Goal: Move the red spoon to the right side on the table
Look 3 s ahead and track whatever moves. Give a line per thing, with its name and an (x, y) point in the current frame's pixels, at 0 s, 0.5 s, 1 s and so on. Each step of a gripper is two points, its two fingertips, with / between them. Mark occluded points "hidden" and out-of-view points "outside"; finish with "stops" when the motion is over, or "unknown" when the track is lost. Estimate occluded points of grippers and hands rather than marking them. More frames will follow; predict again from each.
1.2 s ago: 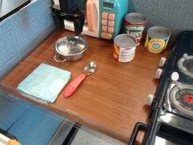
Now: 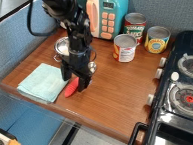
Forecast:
red-handled spoon: (80, 79) (81, 80) (84, 81) (98, 69) (132, 63) (140, 69) (142, 70)
black robot gripper: (66, 80)/(81, 91) (69, 83)/(82, 91) (75, 84)/(83, 90) (89, 72)/(98, 78) (125, 67)/(135, 72) (133, 73)/(143, 77) (126, 74)/(143, 81)

